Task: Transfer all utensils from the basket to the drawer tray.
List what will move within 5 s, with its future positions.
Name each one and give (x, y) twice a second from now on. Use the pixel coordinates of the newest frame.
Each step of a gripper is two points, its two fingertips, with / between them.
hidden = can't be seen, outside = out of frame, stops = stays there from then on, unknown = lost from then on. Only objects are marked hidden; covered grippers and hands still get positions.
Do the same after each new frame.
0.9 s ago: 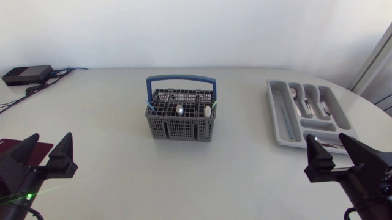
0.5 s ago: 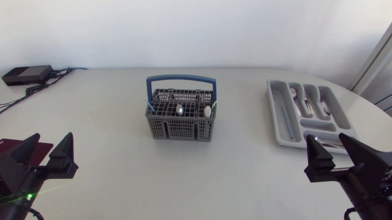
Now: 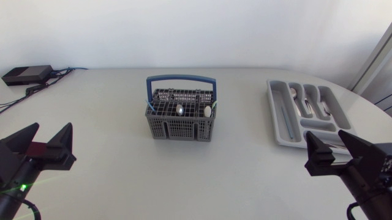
blue chopstick: (159, 116) (159, 116) (159, 116) (159, 116) (159, 116) (159, 116) (159, 116) (157, 112) (145, 88) (149, 78) (179, 106)
robot's left gripper: (38, 123)/(74, 123) (78, 108)/(108, 111) (120, 109)/(143, 118) (135, 97)/(152, 106) (145, 102)/(152, 106) (148, 102)/(155, 106) (152, 103)/(156, 105) (154, 102)/(155, 102) (143, 79)/(144, 80) (134, 55)/(135, 55) (186, 102)/(187, 102)
robot's right gripper: (305, 133)/(339, 133) (282, 126)/(314, 122) (251, 140)/(276, 126) (240, 147)/(262, 130) (235, 151)/(256, 134) (235, 151)/(255, 134) (234, 152)/(255, 134) (231, 153)/(252, 135) (231, 155)/(252, 136) (232, 155)/(254, 134) (216, 142)/(234, 119)

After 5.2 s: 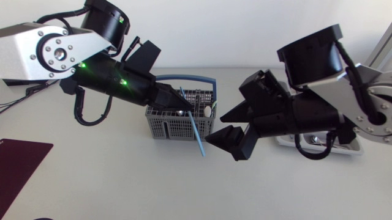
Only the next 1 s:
blue chopstick: (192, 121) (195, 124) (198, 127)
robot's left gripper: (191, 107)/(192, 108) (197, 113)/(197, 113) (198, 113)/(198, 113)
robot's right gripper: (205, 142)/(222, 121) (195, 149)/(205, 135) (197, 141)/(198, 139)

